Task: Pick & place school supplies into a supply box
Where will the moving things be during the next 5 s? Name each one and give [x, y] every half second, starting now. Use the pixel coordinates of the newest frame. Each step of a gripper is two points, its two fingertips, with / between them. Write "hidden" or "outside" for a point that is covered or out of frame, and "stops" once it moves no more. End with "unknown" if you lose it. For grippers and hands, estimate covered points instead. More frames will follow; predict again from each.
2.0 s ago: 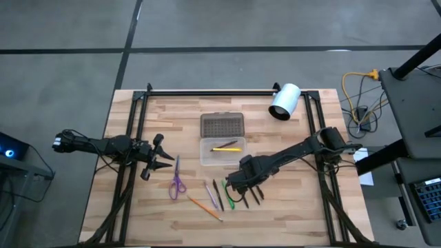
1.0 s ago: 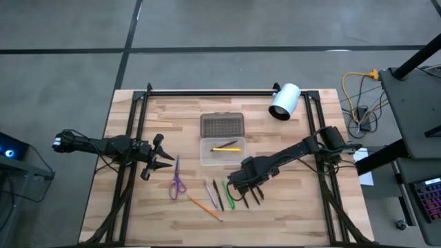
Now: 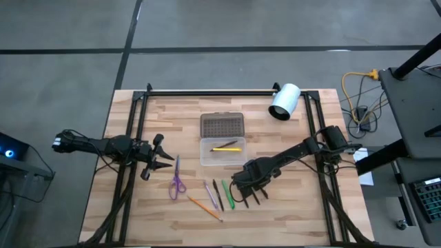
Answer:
dark gray pen: [259, 187] [259, 170] [258, 154] [242, 143] [236, 143] [232, 148] [229, 153] [225, 158] [225, 160] [225, 160] hidden
robot's right gripper: [259, 186]/[260, 185] [269, 176]/[269, 176] [256, 154]/[256, 154] [234, 144]/[234, 144] [227, 143]/[227, 143] [224, 151]/[224, 151] [224, 156]/[224, 156] [224, 156]/[224, 154] [228, 155]/[228, 151] [228, 155]/[228, 153] [228, 162]/[228, 159]

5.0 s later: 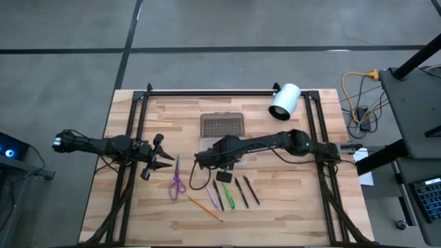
robot's right gripper: [228, 162]/[228, 159] [229, 169]/[230, 166] [235, 175]/[236, 173] [237, 186]/[239, 183] [245, 175]/[247, 173] [247, 185]/[249, 184] [249, 188]/[251, 186] stops

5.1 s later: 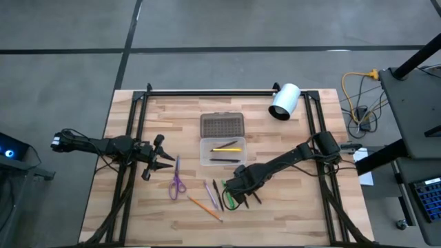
black pen: [252, 190] [257, 187] [261, 169] [245, 151] hidden hidden hidden hidden [223, 157] stops
robot's right gripper: [249, 189]/[250, 188] [259, 186]/[259, 186] [258, 166]/[258, 166] [243, 149]/[243, 149] [228, 146]/[228, 146] [222, 153]/[222, 153] [220, 154]/[220, 152] [223, 155]/[224, 152] [226, 163]/[227, 161] [228, 171]/[230, 169] [235, 178]/[237, 177]

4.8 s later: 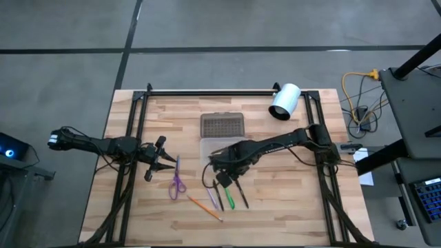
robot's right gripper: [234, 175]/[236, 173] [236, 184]/[239, 182] [239, 189]/[242, 188] [240, 192]/[243, 190] [240, 193]/[242, 192] [241, 193]/[243, 191] [241, 191]/[242, 190] [240, 191]/[240, 191] [233, 183]/[233, 183] [224, 168]/[224, 168] [222, 155]/[222, 155]

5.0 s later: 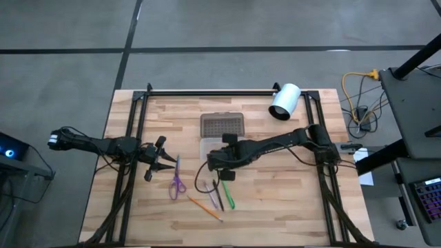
robot's right gripper: [222, 155]/[222, 155] [222, 145]/[222, 145] [221, 145]/[221, 145] [223, 144]/[223, 142] [222, 144]/[222, 141] [219, 149]/[220, 147] [213, 169]/[214, 167] [217, 184]/[220, 183] [213, 193]/[215, 192] [220, 190]/[223, 189] [222, 187]/[224, 186]

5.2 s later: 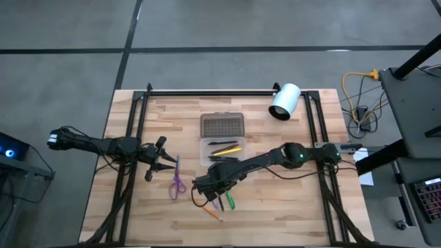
green pen: [228, 194] [228, 194] [228, 194] [228, 194] [228, 194] [228, 194] [228, 195] [229, 194] [226, 185] [223, 171] hidden
robot's right gripper: [224, 187]/[226, 185] [222, 188]/[224, 186] [222, 186]/[225, 185] [221, 186]/[224, 185] [224, 188]/[227, 186] [223, 188]/[225, 186] [224, 188]/[225, 188] [226, 187]/[226, 187] [220, 183]/[220, 183] [216, 168]/[216, 168] [215, 163]/[215, 163]

